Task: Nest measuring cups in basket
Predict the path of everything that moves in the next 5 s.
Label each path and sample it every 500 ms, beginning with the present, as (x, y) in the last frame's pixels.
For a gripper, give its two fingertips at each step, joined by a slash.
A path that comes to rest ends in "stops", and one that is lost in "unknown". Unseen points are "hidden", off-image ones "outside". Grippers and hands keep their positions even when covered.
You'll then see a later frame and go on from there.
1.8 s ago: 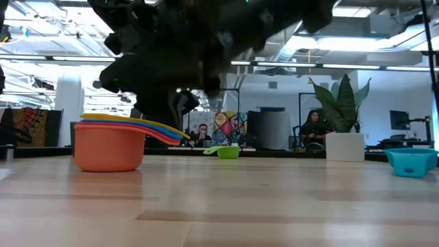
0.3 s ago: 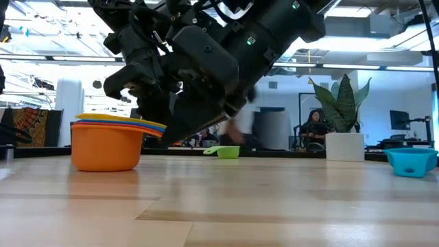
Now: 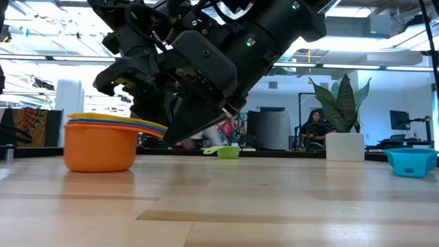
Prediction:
teal measuring cup: (412, 162) (412, 162) (412, 162) (412, 162) (412, 162) (412, 162) (412, 162) (379, 139) (325, 100) (271, 62) (234, 61)
robot's left gripper: (174, 146)/(174, 146) (173, 147)/(173, 147) (195, 107)/(195, 107) (191, 96)/(191, 96) (195, 84)/(195, 84) (186, 96)/(186, 96) (185, 97)/(185, 97) (186, 95)/(186, 95) (203, 68)/(203, 68) (217, 35)/(218, 32) (223, 21)/(225, 14)
robot's right gripper: (163, 149)/(163, 149) (169, 151)/(170, 151) (264, 118)/(271, 114) (361, 119)/(374, 119) (390, 122)/(406, 124) (414, 144)/(433, 144) (423, 167)/(438, 167) (402, 160)/(403, 160) (312, 101)/(312, 101) (278, 66)/(278, 66) (242, 64)/(242, 64)

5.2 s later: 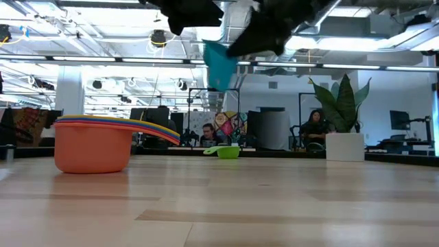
teal measuring cup: (219, 64) (204, 63) (208, 70) (211, 78) (200, 84) (155, 61) (124, 59) (116, 73) (115, 94) (118, 123) (116, 133)
robot's left gripper: (222, 23)/(223, 17) (210, 44)/(210, 38) (203, 52)/(203, 48) (202, 54)/(202, 54) (194, 63)/(194, 63) (140, 23)/(140, 23) (99, 21)/(99, 21) (79, 31)/(79, 31) (91, 48)/(91, 48) (100, 103)/(100, 103) (98, 105)/(98, 105)
robot's right gripper: (228, 60)/(228, 60) (210, 55)/(210, 55) (211, 55)/(211, 55) (209, 53)/(209, 53) (215, 53)/(217, 54) (235, 69)/(240, 69) (233, 73)/(238, 73) (232, 73)/(237, 73) (240, 83)/(245, 83) (236, 124)/(242, 124) (238, 143)/(248, 146)

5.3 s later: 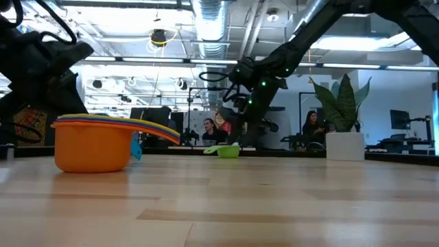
teal measuring cup: (114, 137) (116, 142) (123, 148) (130, 152) (138, 153) stops
green measuring cup: (226, 152) (228, 151) (231, 151) (225, 145) (194, 121) (176, 105) (173, 101) (179, 104) (180, 104) (178, 97) (171, 82)
robot's left gripper: (90, 120)/(90, 120) (79, 128)/(79, 128) (85, 125)/(91, 121) (108, 92)/(114, 87) (134, 67)/(139, 64) (154, 60)/(157, 55) (164, 67)/(166, 65) (170, 77)/(170, 76) (170, 78)/(170, 78) (170, 77)/(170, 77) (166, 65)/(166, 65)
robot's right gripper: (229, 151)/(241, 153) (235, 155)/(242, 156) (240, 157)/(241, 157) (222, 142)/(222, 142) (196, 110)/(196, 109) (177, 89)/(177, 89) (173, 84)/(174, 84) (177, 84)/(177, 84) (177, 84)/(177, 84) (177, 84)/(177, 84) (173, 78)/(175, 76)

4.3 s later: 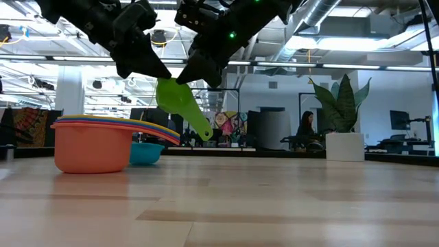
stack of nested measuring cups (orange, red, blue, yellow): (102, 142) (102, 142) (102, 142) (102, 142) (100, 142) (95, 141) (88, 141) (82, 142) stops
green measuring cup: (180, 104) (174, 89) (168, 74) (150, 67) (123, 84) (114, 112) (106, 119) (91, 127) stops
robot's left gripper: (170, 78)/(170, 78) (168, 71)/(168, 71) (163, 52)/(163, 52) (137, 35)/(137, 34) (102, 41)/(102, 41) (93, 72)/(93, 72) (89, 77)/(90, 72) (87, 82)/(89, 78) (128, 110)/(129, 110) (159, 101)/(157, 101) (165, 127)/(157, 129)
robot's right gripper: (177, 84)/(177, 84) (175, 82)/(177, 80) (175, 65)/(177, 63) (187, 29)/(190, 29) (198, 30)/(201, 30) (198, 31)/(201, 31) (198, 30)/(201, 30) (201, 37)/(204, 37) (230, 85)/(233, 85) (260, 99)/(262, 98) (267, 129)/(270, 129)

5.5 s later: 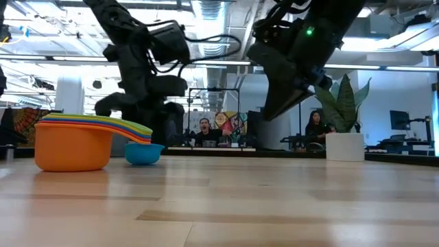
teal measuring cup: (141, 153) (181, 108) (213, 65) (209, 32) (208, 20) (208, 16) (212, 23) (193, 36) (138, 40) (103, 64) (102, 96)
robot's left gripper: (163, 153)/(153, 155) (173, 139)/(173, 139) (217, 57)/(217, 57) (203, 37)/(203, 36) (201, 23)/(201, 23) (200, 23)/(200, 22) (199, 22)/(199, 11) (199, 32)/(199, 23) (180, 28)/(175, 24) (163, 25)/(156, 22) (156, 25)/(149, 23)
robot's right gripper: (264, 126)/(267, 127) (260, 120)/(264, 121) (245, 111)/(249, 114) (225, 57)/(235, 63) (205, 39)/(220, 46) (212, 46)/(213, 47) (236, 41)/(236, 41) (233, 60)/(233, 60) (196, 48)/(196, 48) (142, 56)/(142, 56) (150, 88)/(150, 90)

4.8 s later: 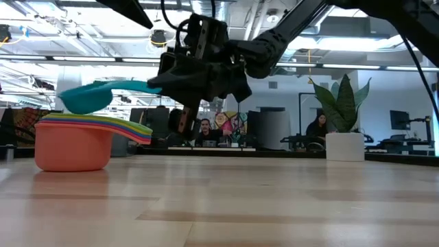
teal measuring cup: (100, 95) (104, 97) (106, 104) (100, 114) (95, 122) stops
robot's left gripper: (154, 25)/(148, 23) (157, 26)/(151, 25) (158, 27)/(152, 26) (153, 36)/(147, 32) (132, 72)/(127, 70) (125, 38)/(124, 33) (124, 53)/(123, 49) (135, 73)/(135, 73) (143, 69)/(144, 69) stops
robot's right gripper: (147, 85)/(147, 86) (150, 87)/(150, 88) (148, 87)/(147, 98) (153, 98)/(152, 112) (154, 106)/(154, 117) (182, 72)/(183, 76) (248, 66)/(248, 71) (320, 95)/(321, 99) outside outside outside

